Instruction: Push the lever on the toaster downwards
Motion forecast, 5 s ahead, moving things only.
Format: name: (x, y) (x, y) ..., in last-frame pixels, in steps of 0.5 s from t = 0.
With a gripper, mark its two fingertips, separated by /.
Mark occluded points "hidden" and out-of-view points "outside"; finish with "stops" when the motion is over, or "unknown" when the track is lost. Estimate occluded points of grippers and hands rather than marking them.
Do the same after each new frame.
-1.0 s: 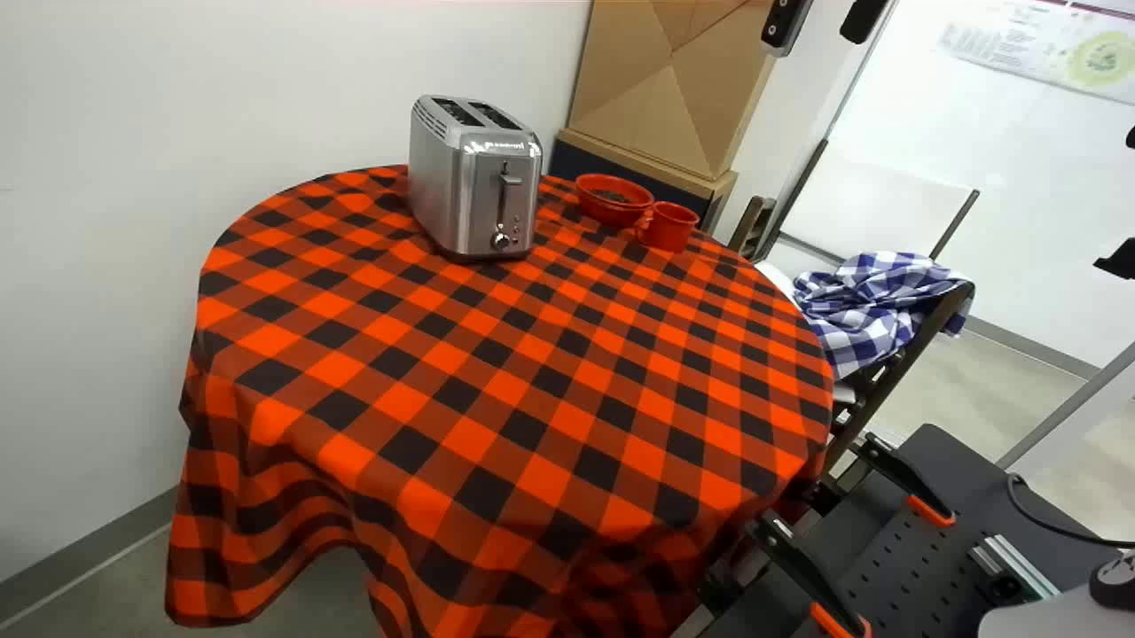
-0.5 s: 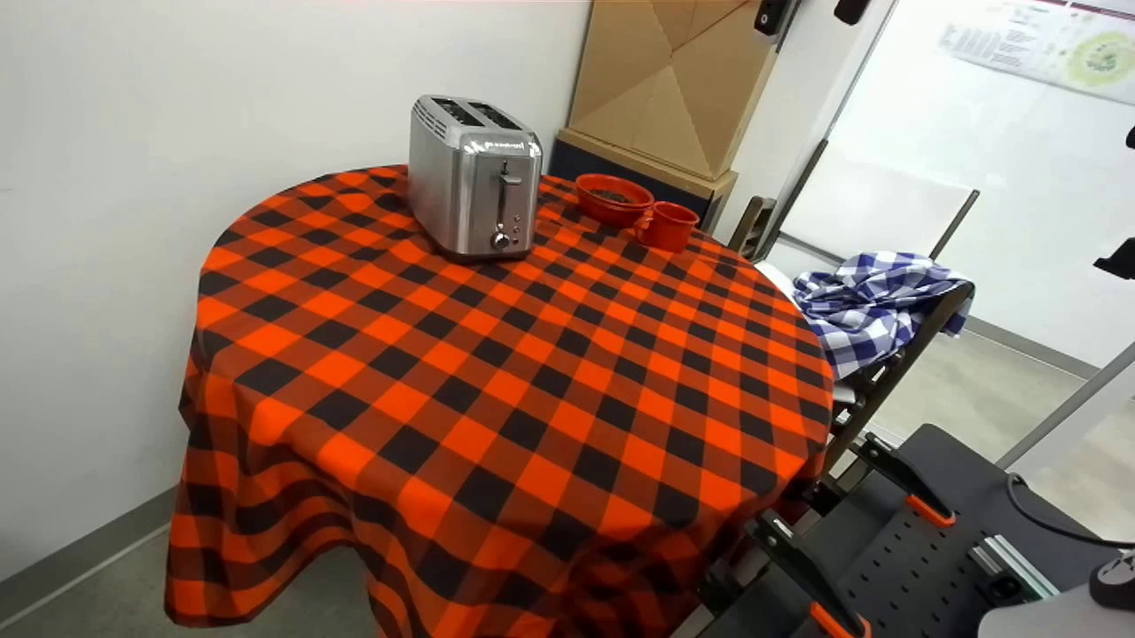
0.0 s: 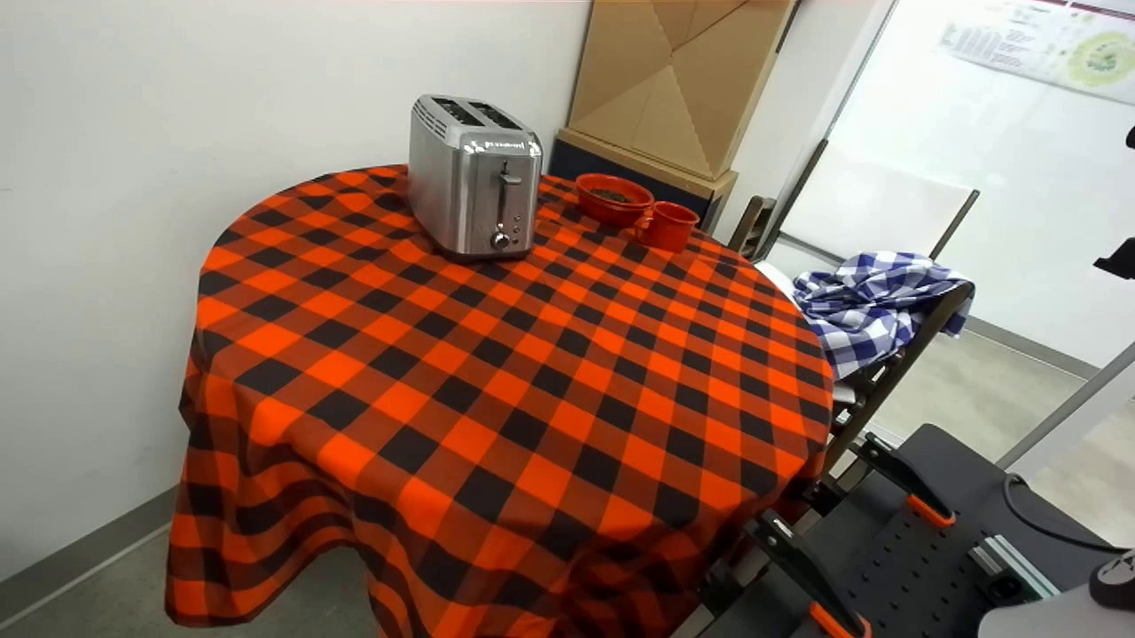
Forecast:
black toaster lever: (511, 179) (511, 179) (511, 179) (511, 179) (511, 179) (510, 182) (509, 201) (507, 220) stops
gripper: outside (584, 32)/(522, 52) (534, 98)/(510, 104) (518, 137)/(517, 137) (522, 163)/(522, 164) (520, 174)/(519, 174) (519, 195)/(518, 195) (517, 214)/(517, 214) (517, 214)/(517, 215) (517, 216)/(517, 217) (539, 203)/(521, 214)

